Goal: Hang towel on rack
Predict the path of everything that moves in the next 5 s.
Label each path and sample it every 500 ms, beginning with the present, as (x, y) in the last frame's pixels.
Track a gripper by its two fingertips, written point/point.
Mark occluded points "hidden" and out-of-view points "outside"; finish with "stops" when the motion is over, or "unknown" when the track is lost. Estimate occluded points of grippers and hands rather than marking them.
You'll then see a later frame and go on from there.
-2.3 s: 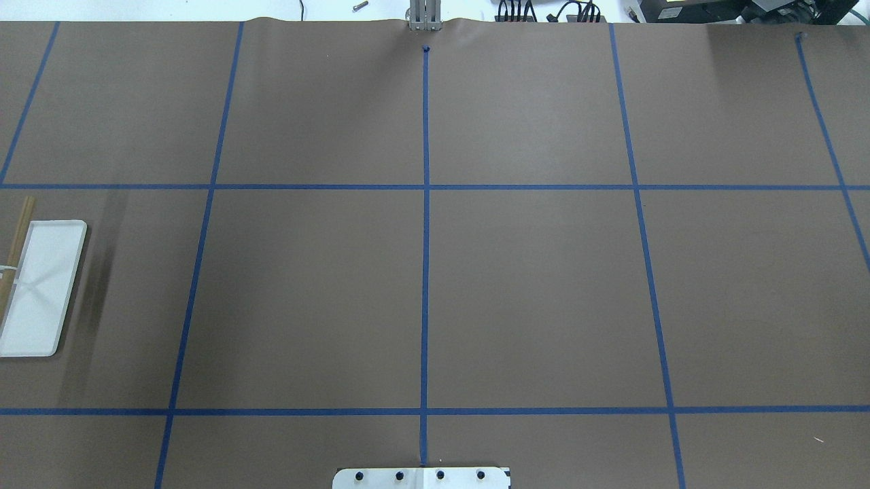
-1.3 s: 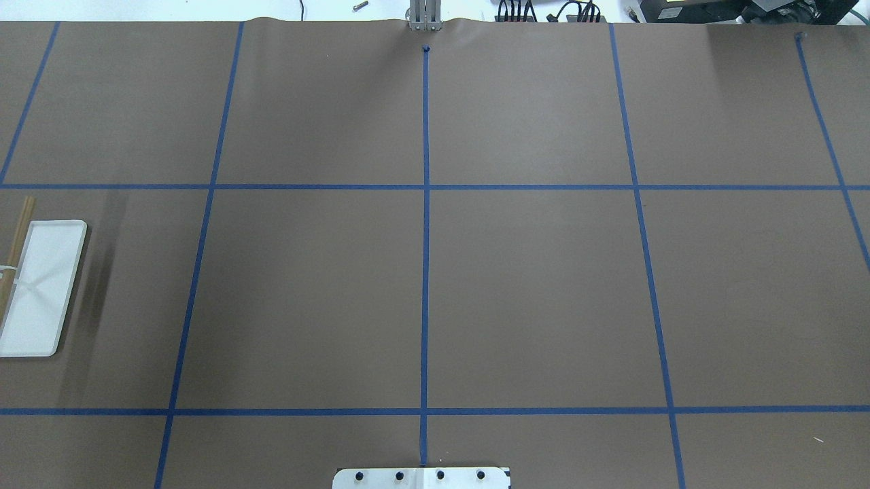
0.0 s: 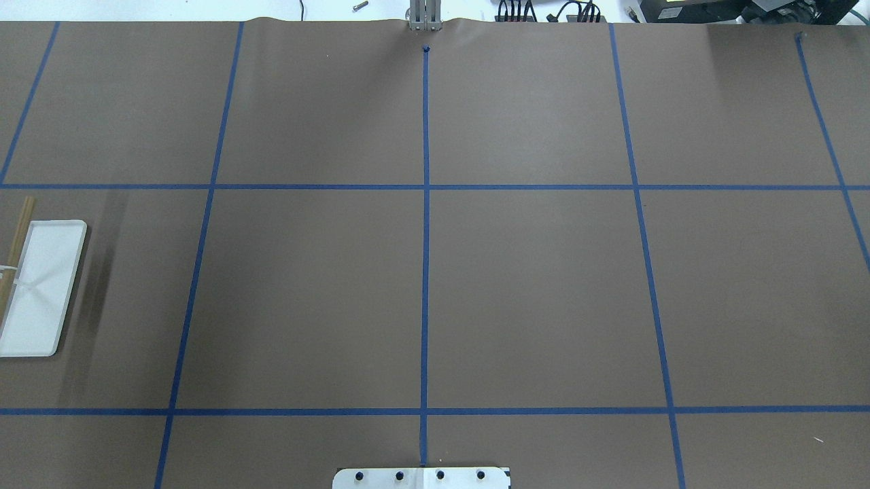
blue towel: hidden hidden hidden (855, 171) (803, 163) (676, 149) (568, 147) (482, 155) (402, 166) (363, 172) (362, 169)
robot's left gripper: outside outside outside outside outside outside/(27, 63) (93, 98)/(142, 49) (196, 118)/(235, 55) (263, 149)/(300, 83) (290, 167)/(327, 100) (287, 162)/(325, 95)
robot's right gripper: outside outside outside outside outside (712, 103)/(713, 104) (579, 94)/(580, 95) (470, 99)/(472, 100) (376, 101)/(378, 102) (326, 103)/(327, 105) (332, 117)/(334, 118)

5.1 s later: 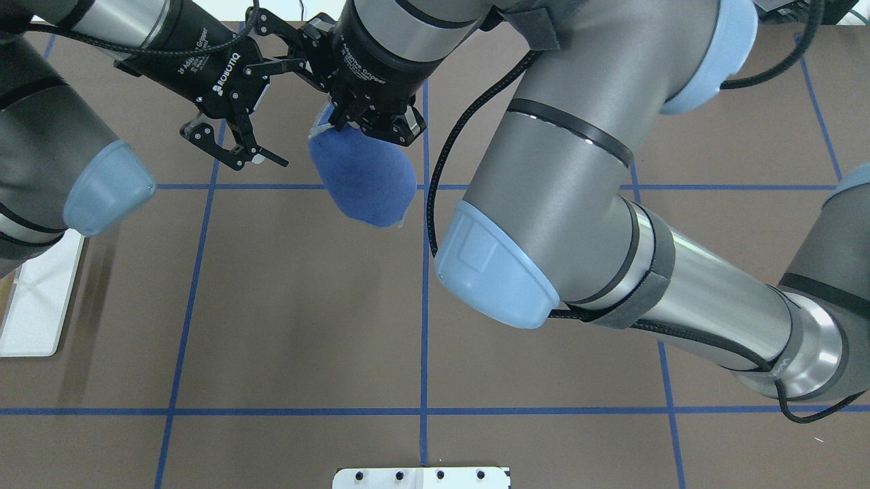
blue towel: (362, 168) (364, 191) (361, 198) (355, 193) (357, 186) (359, 179) (329, 160) (258, 156) (111, 205) (69, 220) (33, 234)
robot's left gripper: (285, 159)/(322, 92) (283, 150)/(319, 81) (290, 155)/(327, 87) (300, 168)/(336, 101) (309, 165)/(333, 118) (321, 140)/(322, 138) (303, 127)/(304, 125) (228, 121)/(229, 120) (93, 187)/(94, 186) outside outside
robot's right gripper: (337, 120)/(338, 122) (342, 141)/(344, 142) (326, 142)/(328, 143) (313, 135)/(314, 136) (311, 131)/(312, 133) (315, 125)/(317, 127) (346, 95)/(366, 115) (465, 73)/(525, 133) (562, 67)/(624, 114) (625, 81)/(689, 113) (638, 81)/(701, 113)

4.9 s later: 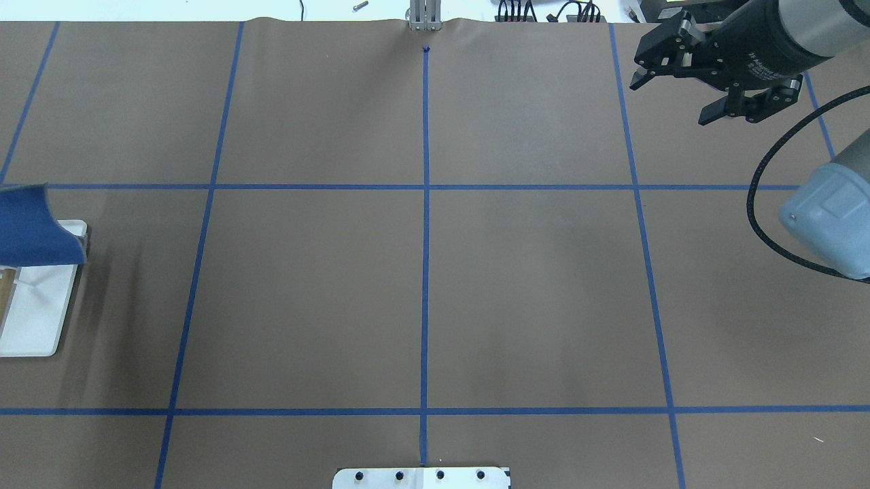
blue towel: (33, 232) (34, 242) (33, 246) stops
robot's right gripper: (637, 81)/(700, 113) (649, 75)/(712, 106) (661, 71)/(726, 101) (677, 87)/(742, 111) (719, 113)/(786, 125) (826, 134)/outside outside outside stops

